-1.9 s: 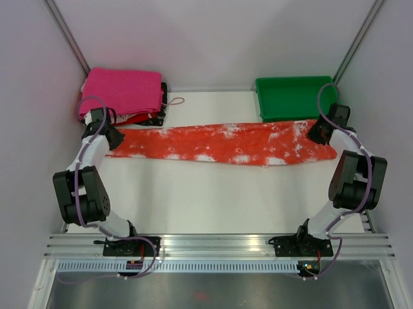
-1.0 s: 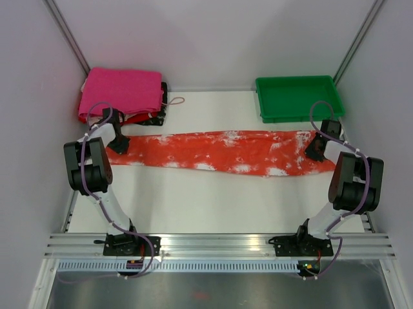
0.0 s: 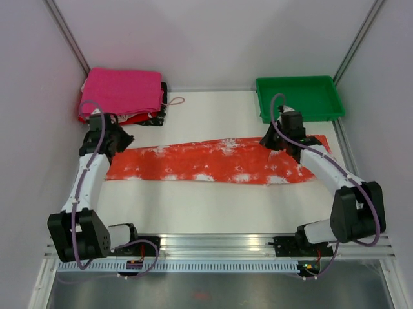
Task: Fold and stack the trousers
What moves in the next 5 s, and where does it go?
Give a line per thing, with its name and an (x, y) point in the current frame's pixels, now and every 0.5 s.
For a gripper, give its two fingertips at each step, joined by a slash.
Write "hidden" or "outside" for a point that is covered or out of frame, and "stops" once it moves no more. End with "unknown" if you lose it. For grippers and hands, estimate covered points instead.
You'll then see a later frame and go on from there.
robot's left gripper: (132, 139)/(132, 139) (167, 154)/(167, 154) (172, 148)/(172, 148) (171, 145)/(171, 145) (126, 132)/(145, 120) (94, 175)/(111, 161) (88, 164)/(107, 156) (92, 168)/(110, 162) (99, 163)/(106, 161) (104, 162)/(104, 162) (102, 157)/(102, 157)
robot's right gripper: (261, 142)/(261, 142) (255, 150)/(255, 150) (253, 143)/(253, 143) (248, 144)/(248, 144) (249, 119)/(268, 117) (249, 147)/(268, 146) (248, 148)/(267, 148) (252, 151)/(272, 151) (256, 151)/(277, 151) (265, 152)/(287, 151) (268, 152)/(290, 152)

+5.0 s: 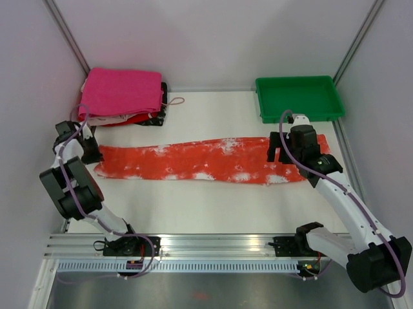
red-and-white tie-dye trousers: (228, 160) (231, 159) (244, 159) (249, 160) (251, 160) (253, 160) (254, 160) (255, 160) (255, 160) (255, 160) (252, 160)
robot's left gripper: (103, 159)/(103, 159) (124, 140)/(124, 140) (180, 136)/(180, 136) (210, 149)/(210, 149) (223, 151)/(223, 151) (227, 153)/(227, 153) (230, 155)/(235, 154) (209, 148)/(229, 142) (161, 169)/(177, 158) (167, 170)/(181, 162) (178, 166)/(178, 166)
robot's right gripper: (268, 152)/(290, 152) (269, 156)/(290, 157) (263, 164)/(284, 167) (285, 152)/(306, 161) (285, 153)/(305, 161) (285, 153)/(305, 162) (284, 156)/(305, 165) (270, 156)/(288, 162) (247, 156)/(263, 158) (238, 156)/(250, 158) (241, 156)/(253, 158)

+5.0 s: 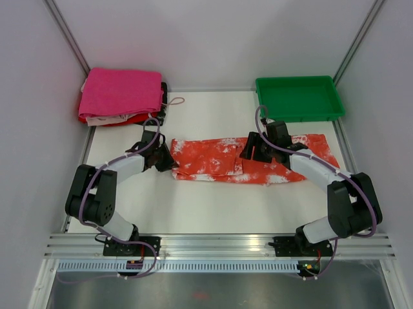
red-and-white tie-dye trousers: (255, 160) (222, 159) (193, 154) (195, 153) (213, 155) (215, 155) (218, 157) stops
robot's left gripper: (178, 166)/(178, 166) (151, 155)/(151, 155) (113, 130)/(113, 130) (151, 121)/(151, 121) (211, 128)/(211, 128) (233, 150)/(233, 150) (239, 154)/(257, 158) (183, 155)/(205, 152) (154, 173)/(174, 164) (154, 176)/(174, 168) (156, 182)/(176, 174)
robot's right gripper: (240, 156)/(253, 158) (238, 165)/(251, 167) (236, 167)/(250, 169) (269, 145)/(287, 153) (281, 151)/(300, 162) (284, 155)/(302, 167) (285, 155)/(303, 167) (256, 148)/(271, 155) (242, 152)/(258, 159) (237, 162)/(239, 163) (240, 149)/(240, 149)

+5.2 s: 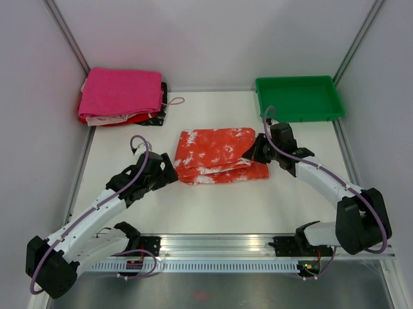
robot's left gripper: (156, 182)/(176, 174) (159, 182)/(178, 173) (166, 181)/(185, 173) (199, 154)/(199, 154) (200, 173)/(200, 173) (181, 165)/(197, 161) (161, 195)/(178, 188) (160, 203)/(177, 194) (161, 202)/(177, 194) (171, 167)/(189, 160) (184, 160)/(200, 154)
robot's right gripper: (245, 156)/(245, 156) (256, 164)/(257, 165) (257, 156)/(266, 157) (248, 158)/(248, 158) (260, 184)/(260, 184) (251, 133)/(269, 134) (256, 136)/(274, 141) (256, 153)/(274, 155) (253, 158)/(261, 159) (255, 159)/(255, 159) (253, 158)/(253, 158)

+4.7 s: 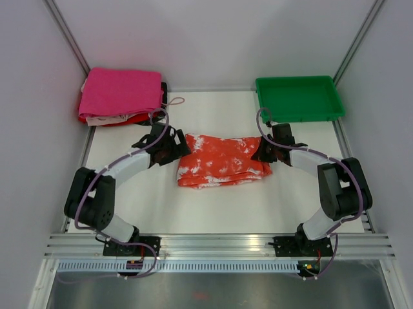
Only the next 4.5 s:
red-and-white tie-dye trousers: (223, 161) (221, 159) (210, 155) (166, 96) (144, 74) (138, 82) (133, 89) (120, 85) (115, 86) (115, 86)
robot's left gripper: (174, 159)/(191, 152) (186, 159)/(197, 156) (181, 150)/(182, 150) (122, 72)/(122, 72) (114, 87)/(114, 87) (111, 86)/(112, 86) (96, 87)/(96, 87) (82, 81)/(82, 81) (60, 85)/(79, 73) (112, 96)/(137, 95)
robot's right gripper: (254, 158)/(254, 158) (251, 157)/(251, 157) (241, 153)/(241, 153) (193, 75)/(193, 75) (177, 93)/(177, 93) (171, 92)/(176, 91) (194, 90)/(205, 89) (196, 93)/(206, 92) (213, 79)/(226, 78) (241, 81)/(261, 80)

